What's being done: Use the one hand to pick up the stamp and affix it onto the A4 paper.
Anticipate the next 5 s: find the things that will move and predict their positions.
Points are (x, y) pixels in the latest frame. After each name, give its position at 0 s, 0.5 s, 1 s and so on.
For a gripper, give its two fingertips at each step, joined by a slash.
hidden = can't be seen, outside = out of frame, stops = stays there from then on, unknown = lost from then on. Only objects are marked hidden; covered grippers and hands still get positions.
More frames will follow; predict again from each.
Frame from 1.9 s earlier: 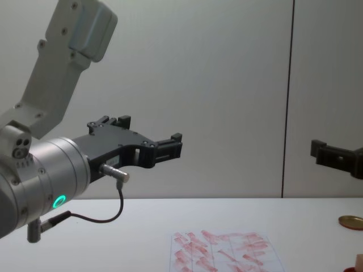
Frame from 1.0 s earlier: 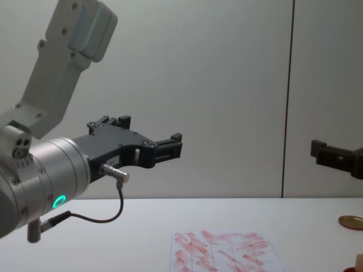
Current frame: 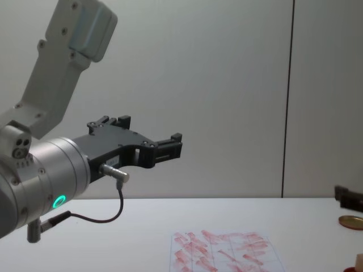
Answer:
wooden block stamp: (361, 265) (361, 265) (361, 265) (361, 265) (361, 265) (361, 265) (358, 252) (325, 247) (283, 245) (246, 245) (229, 255)
right gripper: (338, 193)/(362, 177) (348, 222)/(362, 205) (353, 249)/(362, 230) (348, 269)/(362, 249) (349, 271)/(362, 254) (356, 269)/(362, 261) (353, 255)/(362, 249) (317, 249)/(329, 244) (274, 248)/(287, 242) (236, 248)/(249, 243) (220, 258)/(233, 252)

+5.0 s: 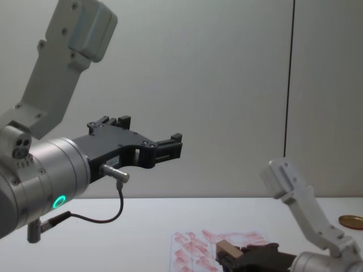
wooden block stamp: (229, 254) (224, 259) (221, 262) (221, 265) (220, 267) (227, 249) (235, 223) (264, 217) (303, 221) (334, 229) (352, 249)
right gripper: (220, 257)/(233, 252) (215, 262)/(228, 256) (213, 266)/(226, 260) (212, 269)/(226, 262) (212, 271)/(226, 265) (218, 252)/(232, 247) (226, 226)/(240, 221) (255, 219)/(269, 214) (293, 222)/(307, 218) (324, 231)/(338, 226) (344, 251)/(358, 246)

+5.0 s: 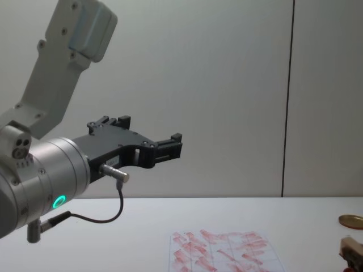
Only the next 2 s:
wooden block stamp: (353, 250) (356, 259) (358, 261) stops
right gripper: (345, 253)/(359, 247) (349, 262)/(362, 257) (348, 264)/(362, 257) (343, 262)/(362, 248) (344, 251)/(362, 234)

